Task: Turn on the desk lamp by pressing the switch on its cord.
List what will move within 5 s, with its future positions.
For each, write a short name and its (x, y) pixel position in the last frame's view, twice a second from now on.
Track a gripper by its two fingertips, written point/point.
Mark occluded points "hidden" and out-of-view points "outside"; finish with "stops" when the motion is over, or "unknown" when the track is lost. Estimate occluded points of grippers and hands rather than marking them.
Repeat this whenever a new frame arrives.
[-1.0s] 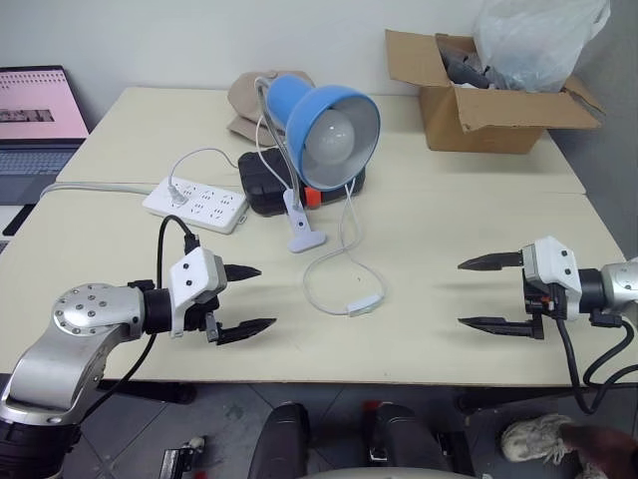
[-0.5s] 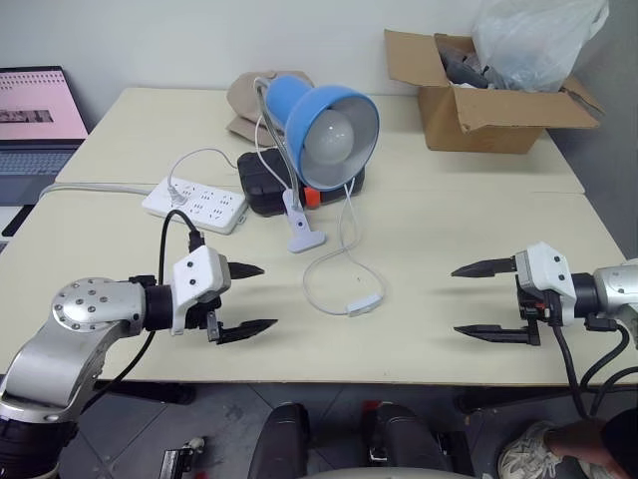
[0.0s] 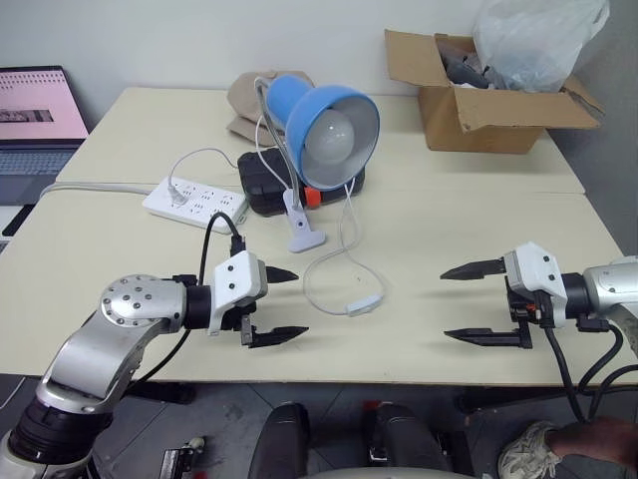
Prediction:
white inline cord switch: (365, 304) (366, 304) (366, 304) (366, 304) (364, 300) (360, 296) (350, 291) (351, 293) stops
left gripper: (299, 277)/(309, 328) (337, 280)/(348, 325) (347, 281)/(358, 324) (354, 287)/(363, 318) (356, 294)/(361, 310) (353, 293)/(356, 304) (342, 287)/(345, 299) (343, 289)/(346, 302) (344, 290)/(347, 303) stops
right gripper: (440, 277)/(444, 332) (438, 280)/(440, 337) (436, 280)/(436, 337) (436, 280)/(436, 337) (434, 279)/(435, 336) (415, 273)/(413, 328) (372, 263)/(365, 312) (357, 270)/(353, 313) (352, 277)/(349, 311) (356, 289)/(356, 303) (354, 285)/(354, 304)

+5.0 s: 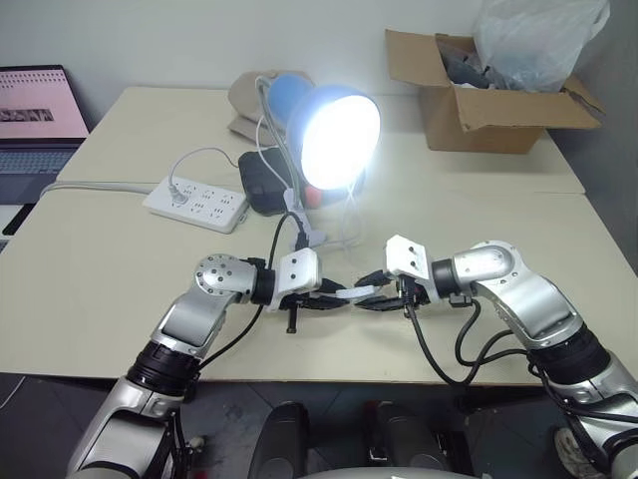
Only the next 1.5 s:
white inline cord switch: (355, 292) (351, 284) (354, 277) (355, 279)
left gripper: (348, 289)/(350, 301) (345, 281)/(347, 291) (348, 272)/(350, 287) (295, 255)/(306, 283)
right gripper: (354, 285)/(354, 304) (374, 260)/(373, 310) (403, 271)/(394, 320) (422, 256)/(410, 306)

